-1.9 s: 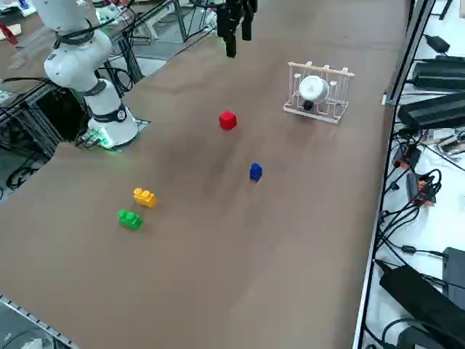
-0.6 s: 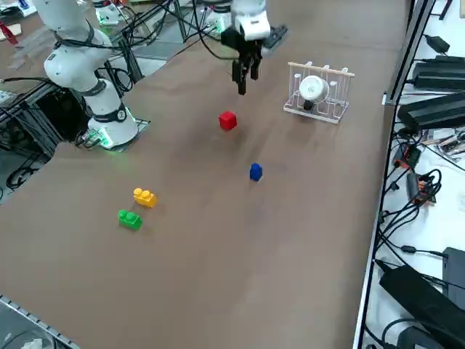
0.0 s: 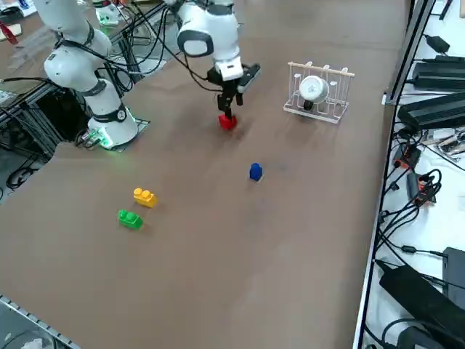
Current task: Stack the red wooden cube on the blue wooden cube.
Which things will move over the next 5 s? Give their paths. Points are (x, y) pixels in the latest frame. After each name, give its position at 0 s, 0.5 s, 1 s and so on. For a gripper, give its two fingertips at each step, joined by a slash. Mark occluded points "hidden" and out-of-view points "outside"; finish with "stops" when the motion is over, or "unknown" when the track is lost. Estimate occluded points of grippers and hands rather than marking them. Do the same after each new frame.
red wooden cube: (227, 121) (227, 121) (227, 121) (227, 121) (227, 121) (227, 121) (231, 118) (240, 119) (249, 120) (254, 128) (255, 141)
gripper: (230, 119)/(241, 105) (222, 124)/(236, 111) (221, 123)/(236, 110) (219, 124)/(234, 112) (218, 124)/(233, 113) (217, 125)/(231, 114) (222, 123)/(232, 115) (236, 108)/(244, 99) (246, 114)/(252, 103) (245, 142)/(251, 129) (248, 157)/(254, 144)

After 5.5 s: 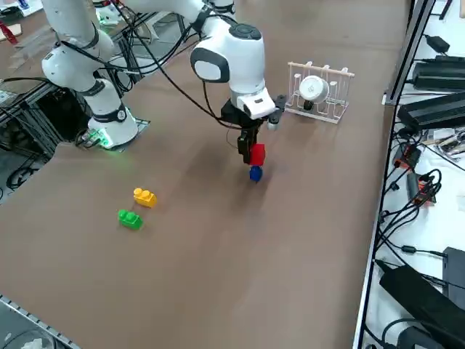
gripper: (248, 162)/(253, 148) (248, 165)/(254, 151) (248, 166)/(253, 152) (247, 166)/(253, 153) (247, 166)/(253, 153) (247, 166)/(253, 153) (247, 166)/(253, 152) (247, 166)/(254, 150) (247, 167)/(254, 150) (250, 165)/(258, 147) (254, 139)/(263, 119)

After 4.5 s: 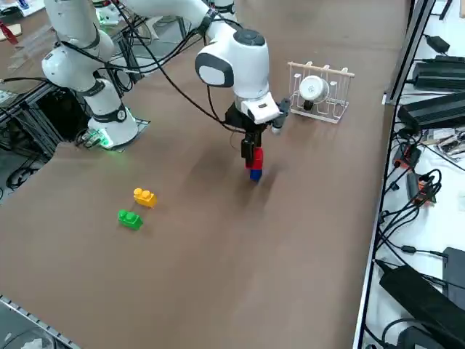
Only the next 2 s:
gripper: (250, 165)/(258, 147) (254, 139)/(263, 119) (244, 82)/(257, 64) (231, 54)/(251, 36) (230, 49)/(249, 32)

